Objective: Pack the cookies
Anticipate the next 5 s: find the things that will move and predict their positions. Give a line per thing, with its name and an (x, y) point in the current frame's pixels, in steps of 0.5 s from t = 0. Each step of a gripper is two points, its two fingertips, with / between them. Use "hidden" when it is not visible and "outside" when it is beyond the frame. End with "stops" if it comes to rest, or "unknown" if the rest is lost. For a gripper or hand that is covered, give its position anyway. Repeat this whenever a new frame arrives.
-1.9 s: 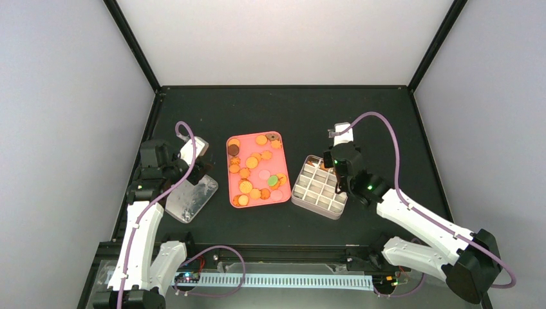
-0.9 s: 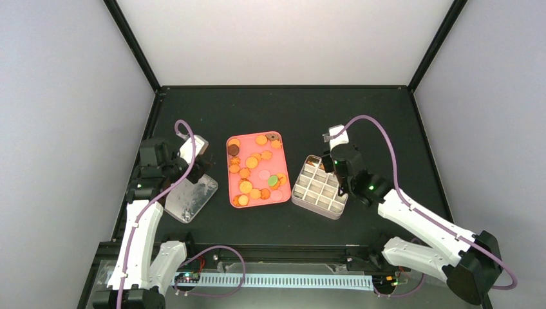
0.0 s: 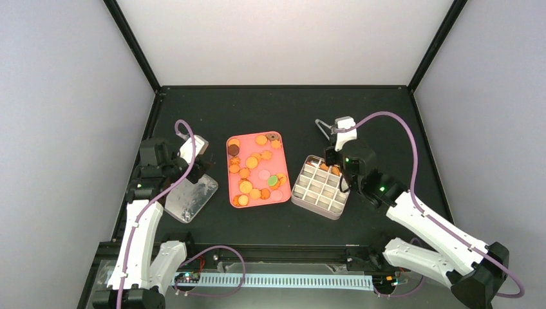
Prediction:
white-handled metal tongs: (334, 141) (340, 137) (345, 132) (346, 132) (345, 133) (342, 134) (342, 135) (341, 125) (334, 108) (289, 115) (254, 124)
robot's left gripper: (204, 151)/(213, 158) (204, 151)/(213, 158) (204, 152)/(213, 160) (205, 153)/(214, 160) (204, 151)/(214, 158) (205, 151)/(214, 158) (205, 150)/(214, 158) (206, 150)/(215, 157) (211, 149)/(219, 157) (231, 154)/(237, 164) (239, 156)/(241, 166)
robot's right gripper: (331, 132)/(333, 131) (332, 112)/(346, 111) (341, 112)/(359, 114) (348, 121)/(365, 124) (347, 131)/(362, 134) (345, 134)/(355, 136) (338, 138)/(342, 139) (337, 140)/(337, 140) (331, 107)/(331, 107) (278, 131)/(279, 130) (252, 138)/(252, 138)

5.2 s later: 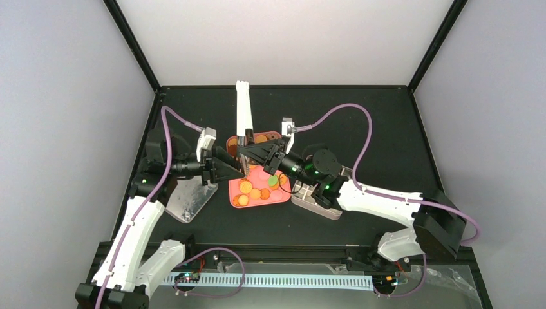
white-handled metal tongs: (244, 126) (236, 128) (231, 137) (236, 151) (241, 160) (246, 164) (249, 165) (251, 166) (244, 171) (243, 172) (249, 163)
round orange cookie: (246, 187) (246, 187) (246, 187) (246, 187) (246, 187) (246, 187) (246, 187) (246, 187) (245, 186) (243, 185) (247, 175)
robot's left gripper: (241, 157)/(242, 166) (242, 160)/(242, 166) (242, 170)/(242, 170) (240, 181)/(240, 182) (240, 191)/(240, 191) (239, 191)/(239, 191) (223, 166)/(232, 185) (204, 160)/(218, 177) stops
robot's right gripper: (246, 140)/(246, 140) (241, 144)/(241, 144) (238, 156)/(242, 148) (245, 152)/(254, 133) (233, 159)/(238, 140) (236, 163)/(237, 153) (247, 160)/(252, 152) (238, 164)/(244, 156) (233, 165)/(242, 156) (234, 164)/(240, 158) (241, 151)/(244, 148)

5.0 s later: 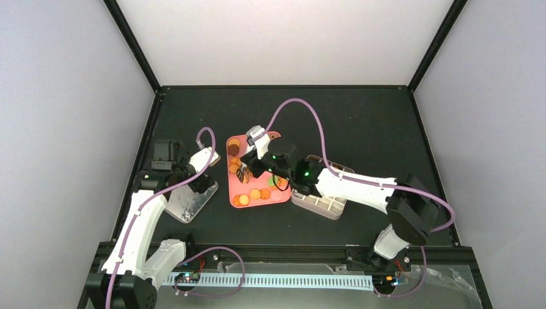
white-handled metal tongs: (247, 164) (277, 149) (314, 156) (344, 166) (349, 167) (350, 167) (350, 167) (350, 166) (349, 166) stops
round orange cookie: (245, 177) (272, 158) hidden hidden hidden hidden hidden hidden (346, 176) hidden hidden
robot's right gripper: (240, 152)/(244, 148) (272, 135)/(277, 132) (340, 138)/(346, 137) (347, 146)/(353, 145) (345, 147)/(351, 146) (344, 147)/(353, 146) (347, 146)/(353, 145) (344, 144)/(351, 143) (340, 145)/(353, 142) (333, 146)/(345, 143) (338, 144)/(347, 142)

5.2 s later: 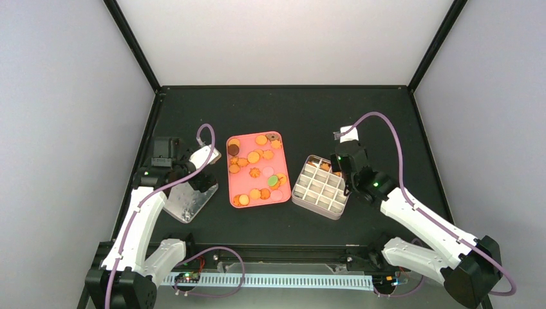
white-handled metal tongs: (346, 166) (345, 166) (345, 166) (345, 166) (347, 166) (337, 177) (320, 192) stops
robot's right gripper: (339, 144)/(347, 143) (342, 145)/(348, 144) (339, 146)/(344, 145) (337, 150)/(345, 147) (335, 144)/(345, 140) (319, 135)/(325, 132) (319, 137)/(330, 134) (330, 172)/(346, 173) (322, 179)/(336, 181) (315, 173)/(322, 174) (308, 174)/(316, 175)

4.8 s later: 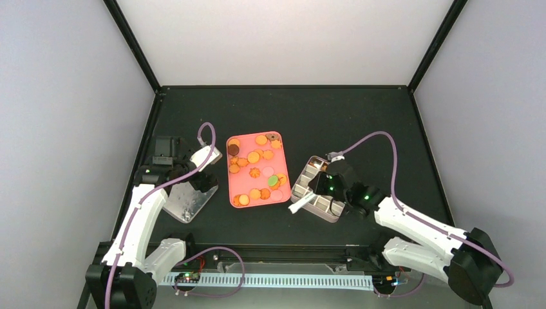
white-handled metal tongs: (317, 192) (317, 192) (317, 191) (314, 188) (319, 196) (321, 201) stops
robot's right gripper: (310, 176)/(315, 176) (313, 173)/(327, 175) (315, 182)/(330, 185) (314, 173)/(319, 174) (308, 168)/(309, 168) (312, 172)/(324, 174) (318, 185)/(333, 188) (316, 183)/(329, 185) (318, 184)/(323, 184) (316, 184)/(316, 184) (314, 189)/(318, 189)

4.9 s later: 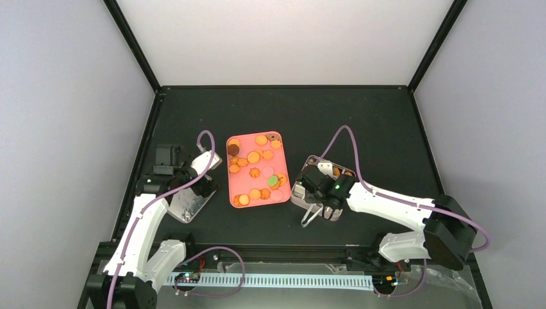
white-handled metal tongs: (321, 201) (321, 198) (285, 200) (270, 205) (271, 207) (272, 207) (272, 207) (271, 194) (264, 182) (258, 184) (256, 191)
robot's left gripper: (208, 163)/(222, 180) (208, 163)/(222, 181) (206, 162)/(221, 180) (207, 166)/(220, 185) (234, 181)/(236, 203) (256, 192)/(250, 209) (255, 199)/(254, 201) (255, 191)/(254, 191) (248, 187)/(248, 188) (247, 177)/(247, 177) (244, 192)/(244, 193)
robot's right gripper: (312, 189)/(319, 189) (311, 188)/(312, 188) (278, 188)/(278, 188) (259, 204)/(262, 200) (268, 198)/(283, 186) (296, 194)/(311, 186) (299, 196)/(314, 189) (301, 193)/(317, 185) (299, 186)/(321, 175) (303, 180)/(324, 169) (290, 187)/(312, 176)

